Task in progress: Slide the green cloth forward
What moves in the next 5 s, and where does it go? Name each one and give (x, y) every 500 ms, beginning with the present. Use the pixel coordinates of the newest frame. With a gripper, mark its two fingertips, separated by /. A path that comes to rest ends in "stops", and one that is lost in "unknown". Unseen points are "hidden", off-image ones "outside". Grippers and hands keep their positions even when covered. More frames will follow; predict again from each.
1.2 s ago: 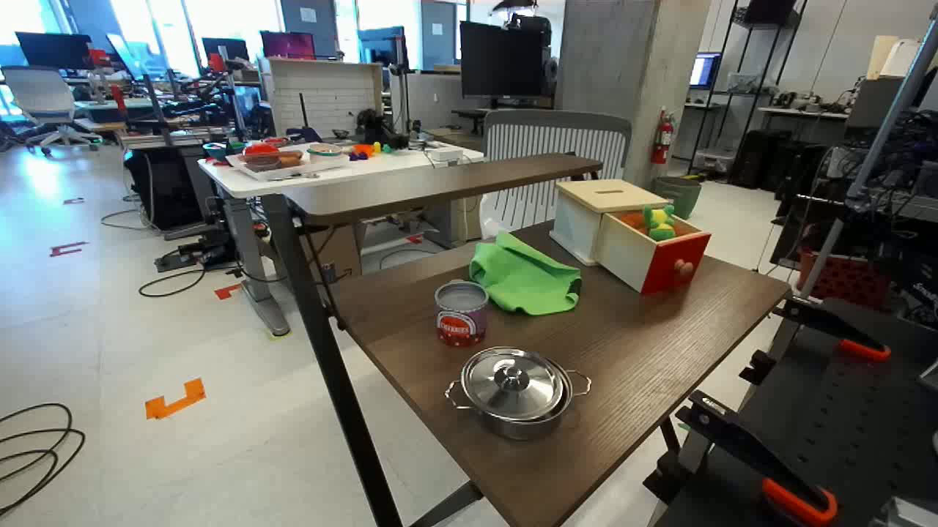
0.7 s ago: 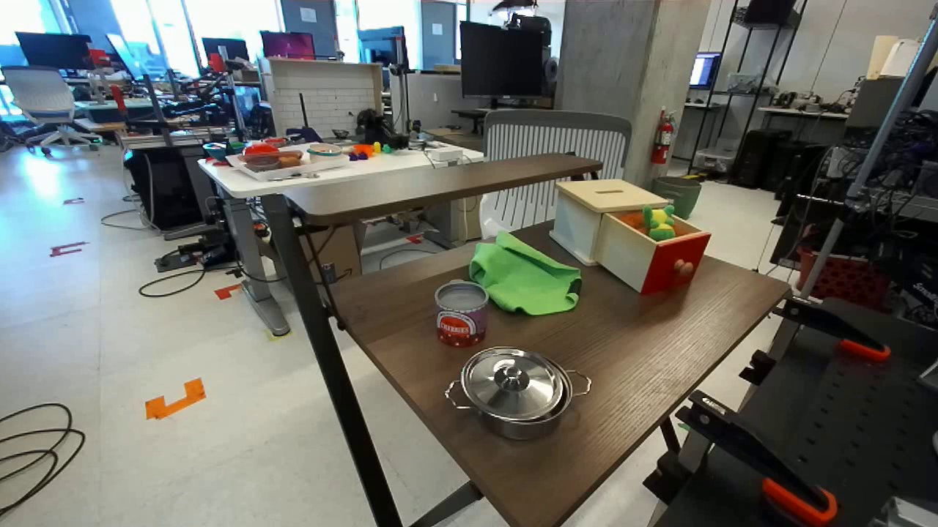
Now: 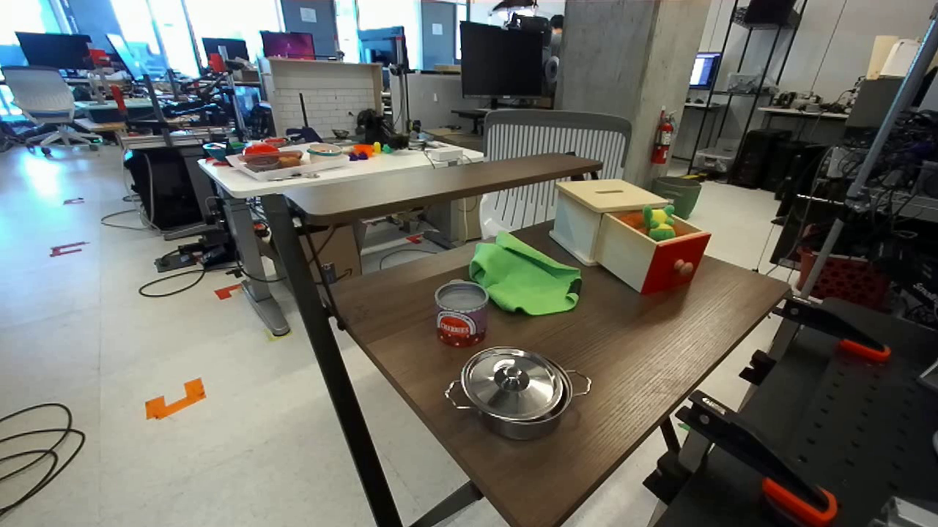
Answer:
green cloth: (523, 277) (523, 277) (523, 277) (523, 277) (523, 277) (523, 277) (528, 281) (544, 298) (581, 328) (615, 349) (623, 353)
gripper: (762, 21)/outside (725, 58)/(653, 18) (629, 135)/(557, 126) (562, 200)/(497, 198) (538, 218)/(483, 217) (535, 239)/(484, 241) (542, 267)/(492, 272) (557, 289)/(508, 299) (591, 316)/(543, 334) (632, 346)/(589, 374) (620, 312)/(570, 333)

